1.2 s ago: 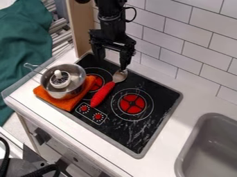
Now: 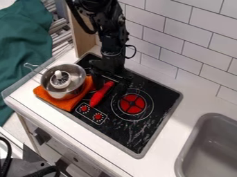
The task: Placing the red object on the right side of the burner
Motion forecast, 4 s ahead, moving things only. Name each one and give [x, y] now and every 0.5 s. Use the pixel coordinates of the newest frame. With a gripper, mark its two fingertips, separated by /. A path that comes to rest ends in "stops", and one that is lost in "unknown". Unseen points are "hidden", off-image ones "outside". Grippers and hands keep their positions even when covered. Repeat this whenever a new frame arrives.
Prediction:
red-handled spoon: [108, 88] [108, 88] [108, 88] [109, 90] [140, 90] [164, 98] [169, 101] [172, 102] [174, 102]
black gripper: [97, 89]/[119, 97] [98, 88]/[119, 95] [103, 88]/[114, 91] [106, 89]/[116, 92] [135, 87]/[147, 91] [157, 96]/[170, 101] [156, 93]/[173, 101] [151, 85]/[173, 96] [146, 77]/[173, 91]

